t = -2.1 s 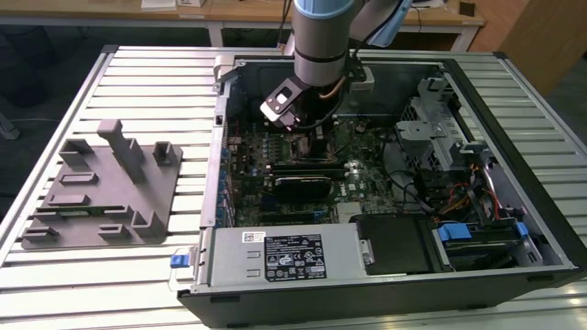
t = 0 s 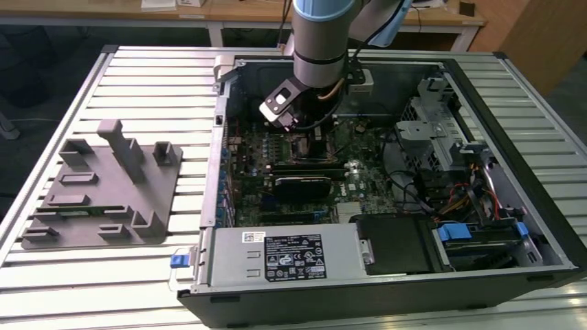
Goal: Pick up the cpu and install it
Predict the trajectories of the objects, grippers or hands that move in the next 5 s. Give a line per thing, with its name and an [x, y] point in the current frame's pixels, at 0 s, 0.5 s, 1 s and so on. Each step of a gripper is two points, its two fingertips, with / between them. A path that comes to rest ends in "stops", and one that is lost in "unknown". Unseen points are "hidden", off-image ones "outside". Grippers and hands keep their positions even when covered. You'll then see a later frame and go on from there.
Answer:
gripper: [312, 158]/[310, 141] [312, 158]/[310, 141] [312, 157]/[310, 140] [312, 157]/[310, 140] [312, 157]/[310, 140] [312, 157]/[310, 140] [312, 158]/[310, 139] [312, 157]/[310, 138] [313, 154]/[310, 134] [314, 148]/[311, 128] [314, 144]/[312, 124]

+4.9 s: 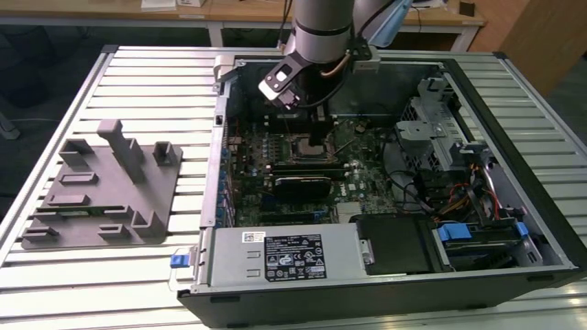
gripper: [314, 144]/[312, 124] [314, 142]/[312, 124] [314, 137]/[313, 126] [314, 131]/[314, 128] stops

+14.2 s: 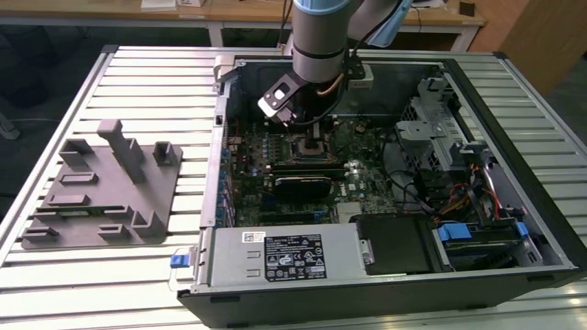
gripper: [310, 146]/[310, 146] [310, 147]/[310, 146] [310, 147]/[310, 147] [310, 147]/[310, 146] [311, 143]/[311, 143] [311, 140]/[311, 139] [311, 137]/[311, 136] [312, 134]/[312, 134] [312, 131]/[312, 131] [313, 128]/[313, 127] [313, 125]/[313, 124]

